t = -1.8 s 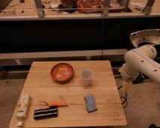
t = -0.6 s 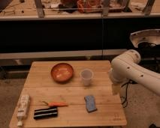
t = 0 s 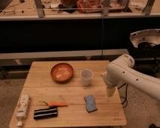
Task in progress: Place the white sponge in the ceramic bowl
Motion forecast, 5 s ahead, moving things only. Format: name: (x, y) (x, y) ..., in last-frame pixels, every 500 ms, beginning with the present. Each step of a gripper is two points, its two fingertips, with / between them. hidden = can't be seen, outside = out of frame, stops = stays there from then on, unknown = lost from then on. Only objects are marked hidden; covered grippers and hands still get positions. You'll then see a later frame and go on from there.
robot's right gripper: (108, 96)/(101, 79) (108, 96)/(101, 79) (108, 97)/(100, 79) (104, 98)/(95, 82) (101, 100)/(91, 84) (101, 101)/(88, 86) (101, 101)/(87, 88) (101, 102)/(86, 90) (101, 102)/(85, 93) (102, 103)/(85, 96) (101, 104)/(84, 99)

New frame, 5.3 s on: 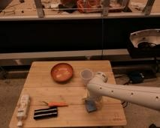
blue-gray sponge: (90, 104) (90, 104) (90, 104) (90, 104) (90, 104) (90, 104) (90, 104) (89, 104) (88, 103) (86, 99) (84, 94)
robot's right gripper: (100, 105)/(83, 101) (99, 105)/(82, 101) (98, 105)/(81, 101) (97, 104)/(81, 101) (96, 104)/(80, 101) (95, 104)/(79, 101) (95, 104)/(79, 100) (93, 103)/(79, 100) (89, 102)/(82, 101) (85, 96)/(83, 96) (83, 91)/(82, 91)

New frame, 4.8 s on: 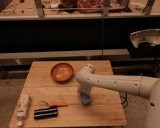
blue-gray sponge: (85, 97) (83, 91) (81, 86) (78, 80) (75, 76) (73, 73) (71, 70) (69, 69) (68, 69) stops
translucent plastic cup: hidden (86, 77) (87, 76) (87, 75) stops
robot's right gripper: (84, 95)/(82, 95) (81, 88)/(80, 88) (79, 83)/(77, 83) (76, 78)/(74, 78) (73, 75)/(72, 75) (71, 72)/(69, 72) (69, 69)/(68, 69) (69, 68)/(67, 68) (68, 68)/(66, 68) (67, 68)/(66, 68) (68, 68)/(64, 68)

